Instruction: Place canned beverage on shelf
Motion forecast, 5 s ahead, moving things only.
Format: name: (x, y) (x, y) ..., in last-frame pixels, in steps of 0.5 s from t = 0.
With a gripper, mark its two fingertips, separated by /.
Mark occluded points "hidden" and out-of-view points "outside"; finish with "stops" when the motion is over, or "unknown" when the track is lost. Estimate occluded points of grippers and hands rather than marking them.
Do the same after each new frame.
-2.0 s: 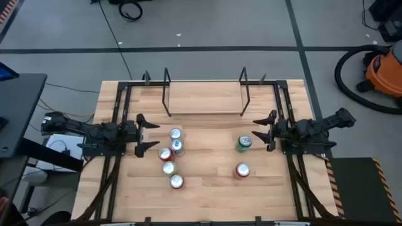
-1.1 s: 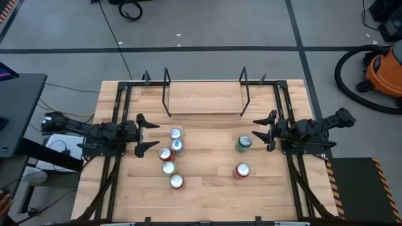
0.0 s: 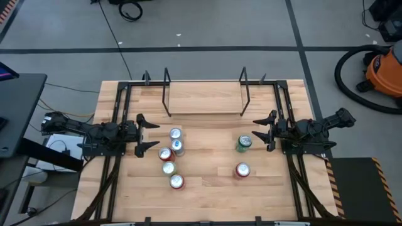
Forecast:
robot's left gripper: (160, 128)/(160, 143) (160, 128)/(160, 143) (160, 128)/(159, 141) (161, 128)/(159, 140) (159, 124)/(159, 137) (154, 118)/(153, 133) (157, 112)/(157, 127) (175, 115)/(177, 130) (180, 113)/(183, 128) (180, 112)/(183, 127) (178, 103)/(184, 119)
robot's right gripper: (251, 132)/(252, 121) (251, 131)/(253, 121) (251, 131)/(253, 121) (251, 131)/(253, 121) (252, 129)/(253, 119) (256, 120)/(258, 111) (252, 123)/(254, 113) (240, 125)/(243, 115) (233, 132)/(235, 120) (235, 137)/(240, 125) (238, 140)/(247, 128)

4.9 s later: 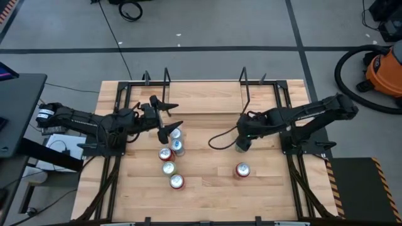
green soda can: (243, 144) (243, 144) (243, 144) (243, 144) (243, 144) hidden (233, 129) (228, 123) (220, 117) (216, 110) (218, 103)
robot's left gripper: (179, 104)/(183, 121) (182, 111)/(184, 129) (182, 117)/(183, 135) (182, 119)/(183, 137) (182, 119)/(183, 136) (182, 119)/(183, 136) (182, 119)/(183, 136) (182, 117)/(184, 134) (182, 116)/(184, 133) (182, 117)/(184, 134) (182, 119)/(183, 136)
robot's right gripper: (238, 140)/(247, 128) (239, 145)/(250, 135) (240, 147)/(250, 135) (242, 152)/(250, 141) (242, 150)/(248, 140) (240, 149)/(247, 139) (232, 139)/(240, 130) (227, 129)/(234, 120) (221, 123)/(229, 114) (214, 114)/(222, 105) (221, 99)/(231, 92)

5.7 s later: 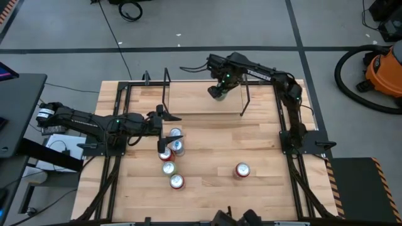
green soda can: (221, 92) (221, 85) (226, 79) (227, 79) (224, 79) (223, 81) stops
robot's right gripper: (217, 97)/(227, 91) (217, 89)/(227, 83) (221, 85)/(232, 80) (222, 84)/(233, 80) (219, 83)/(231, 81) (217, 87)/(228, 85) (218, 89)/(230, 87) (217, 89)/(230, 87) (216, 87)/(228, 85) (216, 82)/(229, 80) (218, 80)/(231, 77)

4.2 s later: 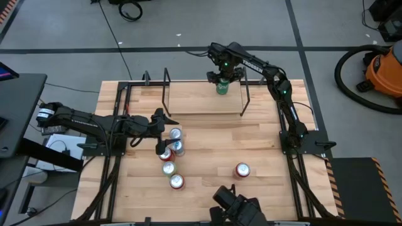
robot's left gripper: (179, 124)/(180, 140) (179, 124)/(180, 140) (179, 124)/(180, 140) (179, 124)/(180, 140) (179, 124)/(180, 140) (180, 123)/(181, 139) (181, 121)/(183, 137) (181, 120)/(183, 136) (181, 112)/(184, 129) (182, 118)/(184, 136) (180, 126)/(180, 144)
robot's right gripper: (216, 86)/(228, 84) (216, 80)/(229, 78) (217, 79)/(230, 77) (220, 69)/(234, 67) (221, 70)/(234, 65) (219, 102)/(229, 89) (222, 131)/(232, 119) (232, 156)/(244, 144) (237, 171)/(250, 162) (233, 170)/(249, 166) (235, 171)/(252, 169)

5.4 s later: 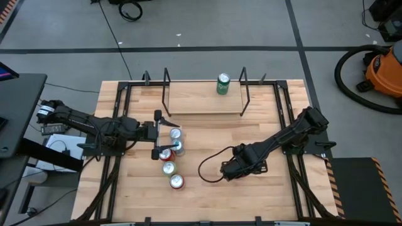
red soda can: (242, 171) (242, 169) (242, 169) (242, 169) (238, 161) (233, 150) (228, 138) (225, 120) (224, 108) (222, 104) (220, 102)
robot's right gripper: (234, 173)/(250, 172) (235, 170)/(250, 168) (235, 172)/(250, 169) (234, 176)/(248, 173) (235, 176)/(248, 172) (230, 167)/(242, 162) (223, 147)/(234, 141) (218, 128)/(229, 121) (216, 117)/(227, 111) (213, 110)/(223, 104) (216, 110)/(226, 103)

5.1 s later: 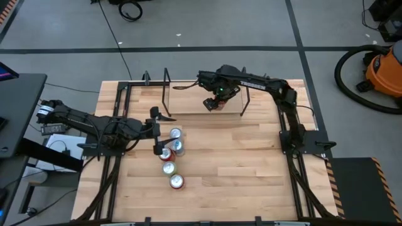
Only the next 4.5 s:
robot's right gripper: (216, 108)/(226, 101) (217, 105)/(227, 97) (218, 103)/(228, 95) (219, 102)/(228, 94) (220, 105)/(230, 98) (219, 106)/(230, 97) (220, 104)/(230, 96) (220, 104)/(231, 96) (218, 102)/(228, 93) (213, 93)/(224, 86)

